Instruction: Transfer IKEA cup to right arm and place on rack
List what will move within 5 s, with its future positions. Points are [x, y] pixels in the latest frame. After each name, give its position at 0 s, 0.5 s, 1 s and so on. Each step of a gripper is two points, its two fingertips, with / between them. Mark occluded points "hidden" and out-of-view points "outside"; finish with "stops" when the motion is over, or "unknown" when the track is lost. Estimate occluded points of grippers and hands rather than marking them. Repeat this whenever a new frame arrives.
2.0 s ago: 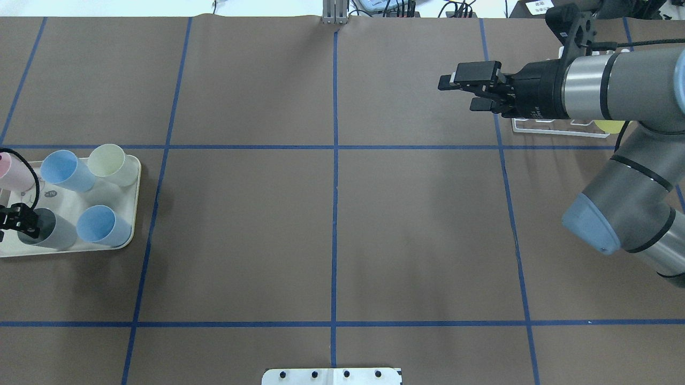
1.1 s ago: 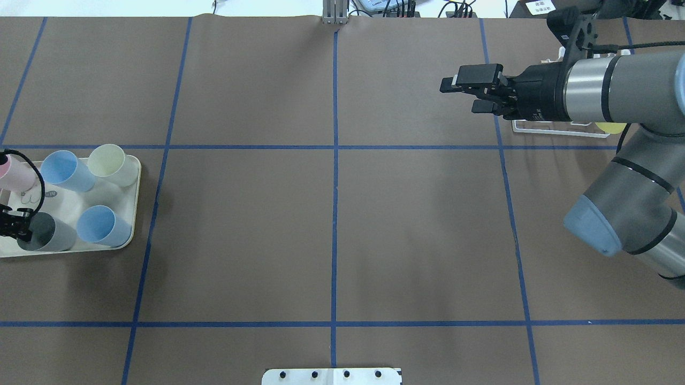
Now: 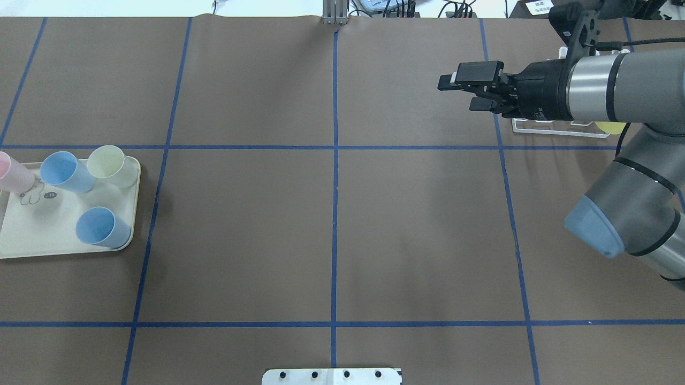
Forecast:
grey cup: hidden [12, 83] [79, 76] [157, 67] [184, 54] [192, 56] [213, 76] [251, 80] [289, 84] [313, 87] [327, 89]
robot's left gripper: outside outside [68, 96]/[69, 94] [167, 93]/[168, 91] [185, 76]/[185, 73] [188, 87]/[187, 85] [233, 111]/[232, 109] [275, 119]/[274, 117] [299, 117]/[298, 115] [317, 116]/[317, 114] [327, 118]/[327, 116]
robot's right gripper: [440, 84]/[468, 103] [438, 80]/[466, 101] [437, 77]/[464, 101] [430, 65]/[455, 96] [384, 37]/[406, 80] [353, 36]/[369, 85] [352, 37]/[365, 89] [352, 39]/[363, 92] [349, 43]/[360, 97] [346, 47]/[358, 101] [344, 48]/[355, 101]

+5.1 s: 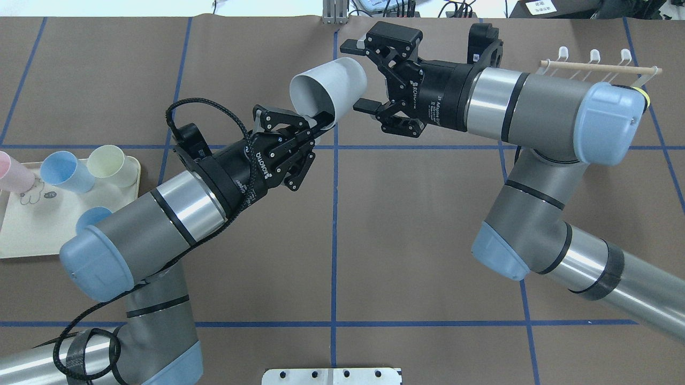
grey cup: [329, 89] [338, 91] [339, 93] [347, 89] [382, 54] [447, 26] [522, 26] [601, 37] [623, 53] [617, 67] [614, 71]
robot's left gripper: [329, 119]/[328, 116] [337, 120]/[337, 118] [343, 121]/[343, 118] [340, 129]/[333, 98] [316, 145]/[303, 95] [285, 153]/[278, 109] [229, 170]/[240, 139] [200, 175]/[225, 150] [179, 179]/[214, 157] stops
robot's right gripper: [343, 48]/[355, 101] [341, 51]/[353, 105] [339, 54]/[351, 106] [336, 63]/[346, 101] [376, 21]/[383, 60] outside/[465, 18] outside [616, 15]/[649, 19] [595, 51]/[630, 52] [599, 57]/[635, 56] [597, 60]/[632, 59]

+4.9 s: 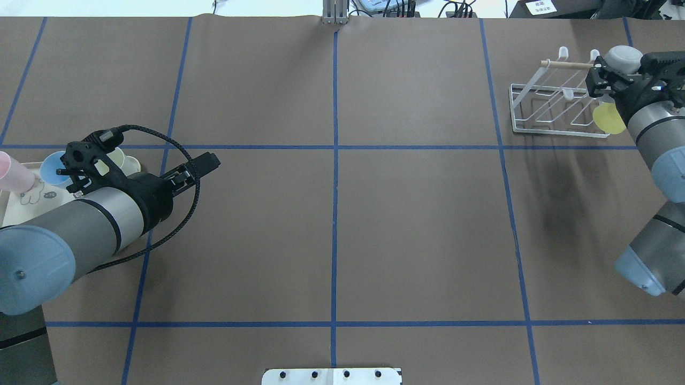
grey cup: [615, 70] [607, 81] [598, 92] [590, 104] [587, 108] [586, 110] hidden hidden [586, 110] stops
robot's left gripper: [178, 180]/[214, 159] [178, 181]/[215, 160] [178, 182]/[214, 161] [179, 181]/[215, 160] [175, 178]/[211, 157] [91, 173]/[138, 159] [22, 221]/[73, 212] [47, 228]/[94, 214] [52, 237]/[97, 224] [58, 242]/[101, 231] [74, 244]/[104, 236]
robot's right gripper: [597, 60]/[633, 59] [596, 63]/[631, 62] [593, 74]/[627, 72] [587, 78]/[627, 76] [581, 71]/[629, 67] [561, 64]/[604, 63] [509, 70]/[537, 84] [451, 81]/[472, 106] [440, 89]/[461, 114] stops

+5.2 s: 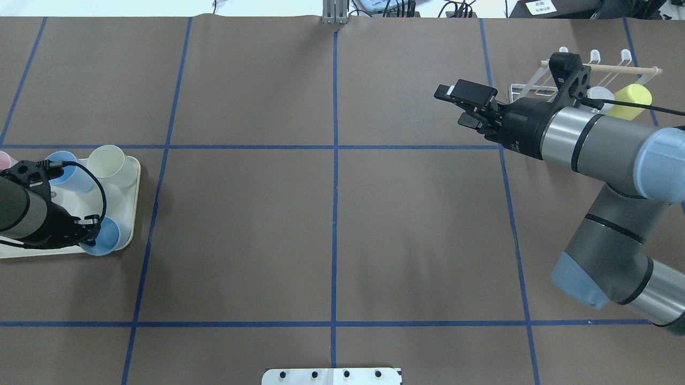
light blue cup: [104, 235] [91, 218] [102, 186] [186, 134] [252, 112] [296, 124] [327, 130] [347, 125] [365, 121] [384, 119] [395, 121]
robot's left gripper: [84, 243]/[95, 240] [74, 235]/[76, 234] [97, 183]/[99, 182] [187, 131]/[188, 129] [249, 125]/[249, 124] [299, 147]/[299, 145] [335, 152]/[335, 150] [353, 144]/[353, 142] [370, 140]/[371, 138] [385, 142]/[386, 140] [399, 142]/[399, 140]
robot's right gripper: [437, 92]/[458, 117] [436, 91]/[458, 116] [422, 89]/[443, 117] [410, 85]/[428, 117] [409, 84]/[422, 120] [413, 76]/[415, 122] [415, 74]/[413, 123] [412, 79]/[411, 127] stops

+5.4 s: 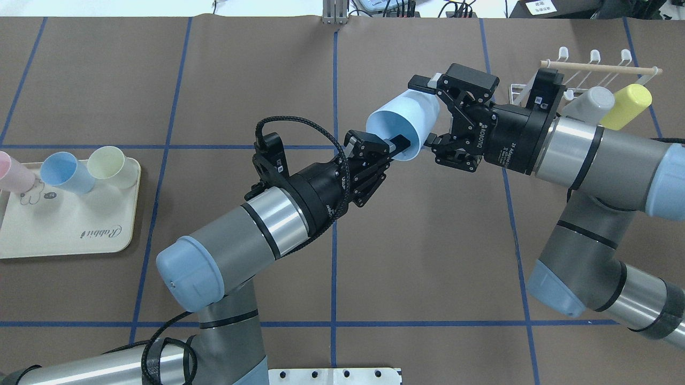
light blue cup: [404, 122] [406, 126] [408, 131] [415, 127] [438, 100] [477, 57] [516, 33] [549, 30] [566, 59] [576, 71] [574, 74]
robot's left gripper: [403, 143]/[403, 141] [406, 146]/[406, 144] [410, 150]/[412, 140] [399, 168]/[406, 127] [398, 169]/[406, 128] [384, 169]/[399, 135] [319, 171]/[346, 155] [256, 152]/[297, 139] [202, 146]/[249, 136] [185, 145]/[233, 138] [184, 146]/[232, 138]
robot's right gripper: [410, 83]/[409, 131] [409, 83]/[409, 131] [401, 95]/[402, 132] [404, 98]/[403, 131] [431, 65]/[428, 99] [471, 22]/[472, 52] outside/[538, 14] [554, 10]/[581, 19] [551, 47]/[584, 48] [561, 53]/[596, 52] [561, 57]/[595, 56]

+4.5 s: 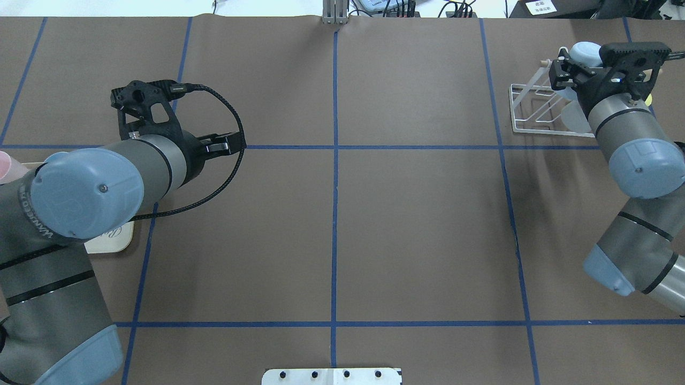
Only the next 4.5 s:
light blue cup: [576, 71] [574, 74] [569, 84] [564, 95] [559, 106] [558, 108] [558, 108] hidden hidden hidden
robot's left gripper: [185, 145]/[233, 138] [184, 146]/[232, 138] [184, 146]/[232, 138] [181, 148]/[228, 140] [169, 148]/[217, 141] [90, 143]/[143, 143] outside/[23, 154] outside outside outside
robot's right gripper: [561, 53]/[596, 52] [561, 57]/[595, 56] [561, 64]/[595, 63] [551, 75]/[590, 73] [546, 66]/[593, 61] [533, 49]/[578, 50] [487, 44]/[518, 65] [423, 51]/[447, 88] [402, 65]/[426, 101] [398, 66]/[422, 102]

